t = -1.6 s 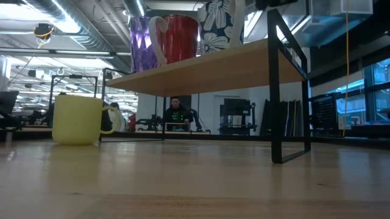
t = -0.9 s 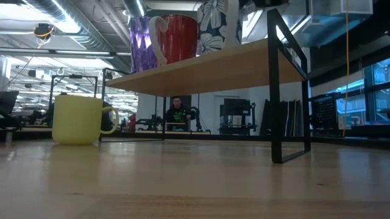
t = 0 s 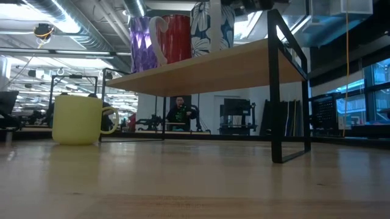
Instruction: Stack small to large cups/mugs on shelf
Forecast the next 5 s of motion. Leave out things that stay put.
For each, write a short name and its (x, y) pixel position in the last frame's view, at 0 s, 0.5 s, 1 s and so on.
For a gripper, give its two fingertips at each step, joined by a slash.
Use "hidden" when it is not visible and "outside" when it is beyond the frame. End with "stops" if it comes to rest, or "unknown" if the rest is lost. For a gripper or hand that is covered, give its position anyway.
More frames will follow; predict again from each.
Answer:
left gripper: outside outside outside outside outside outside (176, 11)/(181, 5) (180, 17)/(184, 12) (183, 18)/(188, 13) (187, 18)/(191, 13) (187, 20)/(191, 16)
right gripper: (221, 2)/(224, 10) outside outside outside (217, 2)/(214, 3) (210, 13)/(206, 8) (205, 16)/(202, 10) (205, 15)/(202, 9) (205, 15)/(202, 9) (207, 15)/(204, 9) (209, 14)/(206, 8)

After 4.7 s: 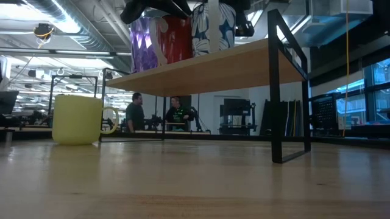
blue and white floral mug: (213, 30) (214, 29) (215, 28) (215, 28) (217, 26) (218, 25) stops
right gripper: (207, 15)/(204, 9) (210, 14)/(207, 8) (211, 13)/(207, 7) (208, 12)/(205, 6) (207, 10)/(204, 4) (209, 9)/(206, 3) (211, 8)/(208, 2) outside outside outside outside

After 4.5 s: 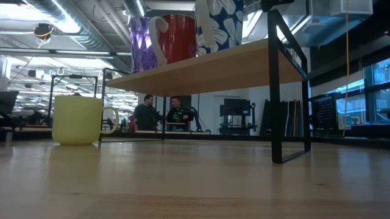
left gripper: outside outside (107, 38)/(110, 33) (126, 42)/(129, 37) (141, 45)/(145, 40) (151, 45)/(153, 41) (151, 47)/(152, 42) (151, 48)/(152, 44) (151, 49)/(152, 44) (144, 43)/(147, 39) (137, 27)/(139, 21)
right gripper: outside outside (216, 9)/(213, 3) (213, 16)/(210, 10) (207, 21)/(204, 15) (201, 26)/(199, 20) (196, 28)/(195, 22) (192, 30)/(191, 24) (193, 30)/(192, 24) (192, 29)/(191, 24) (195, 27)/(193, 22)

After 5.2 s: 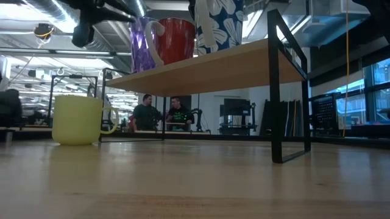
left gripper: (135, 21)/(136, 15) (148, 20)/(149, 13) (156, 29)/(158, 23) (156, 23)/(158, 18) (155, 12)/(155, 8) (154, 4)/(153, 0) outside outside outside (156, 2)/(156, 0) (160, 9)/(162, 3)
right gripper: (196, 27)/(194, 21) (197, 26)/(196, 20) (198, 26)/(197, 20) (205, 21)/(203, 15) (213, 16)/(210, 10) (219, 12)/(216, 6) outside outside outside (265, 9)/(266, 3) (247, 19)/(250, 13)

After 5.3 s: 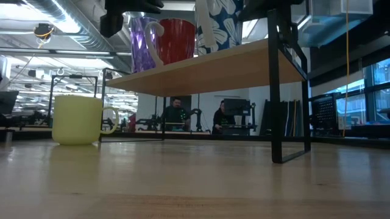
blue and white floral mug: (219, 23) (211, 27) (207, 29) (207, 30) (208, 30) (211, 30) (215, 30) stops
left gripper: (160, 12)/(163, 5) (161, 15)/(164, 9) (161, 15)/(164, 9) (172, 19)/(175, 14) (181, 24)/(184, 19) (172, 15)/(174, 11) (160, 3)/(161, 0) (153, 12)/(155, 7) (146, 21)/(149, 15) (145, 23)/(148, 17) (144, 24)/(147, 18)
right gripper: (238, 19)/(241, 14) (226, 26)/(229, 21) (224, 27)/(226, 22) (232, 30)/(234, 25) (234, 29)/(235, 25) (237, 31)/(239, 26) (241, 33)/(243, 29) (229, 35)/(230, 30) (216, 37)/(217, 31) (206, 38)/(207, 33) (198, 39)/(200, 33)

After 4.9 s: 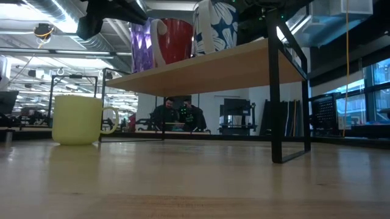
left gripper: (144, 24)/(147, 18) (142, 20)/(145, 14) (139, 16)/(141, 10) (136, 13)/(138, 7) (133, 11)/(136, 4) (131, 9)/(134, 3) (129, 9)/(132, 3) (123, 10)/(126, 3) (117, 11)/(119, 4) (113, 12)/(115, 5) (111, 11)/(113, 3)
right gripper: (198, 39)/(200, 33) (222, 42)/(220, 33) (244, 41)/(238, 26) (242, 24)/(238, 14) (225, 6)/(229, 10) (213, 3)/(219, 7) (213, 0)/(219, 3) (212, 0)/(219, 2) (211, 0)/(218, 2) (207, 4)/(214, 5) (200, 10)/(207, 11)

